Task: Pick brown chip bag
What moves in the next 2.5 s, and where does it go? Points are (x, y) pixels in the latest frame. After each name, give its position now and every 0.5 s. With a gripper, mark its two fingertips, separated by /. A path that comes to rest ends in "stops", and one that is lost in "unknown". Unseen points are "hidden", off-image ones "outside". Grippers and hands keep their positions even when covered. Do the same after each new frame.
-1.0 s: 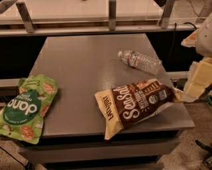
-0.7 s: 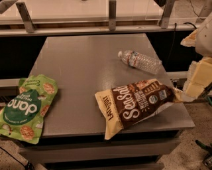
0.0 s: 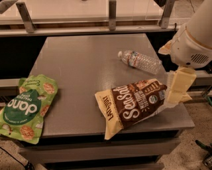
brown chip bag: (136, 104) (136, 104) (137, 103) (138, 101) (141, 96) (149, 76)
robot gripper: (168, 105)/(159, 52) (162, 108)/(153, 61) (156, 107)/(150, 72) (151, 103)/(148, 81) (151, 96)/(150, 82) (161, 77)/(160, 64)

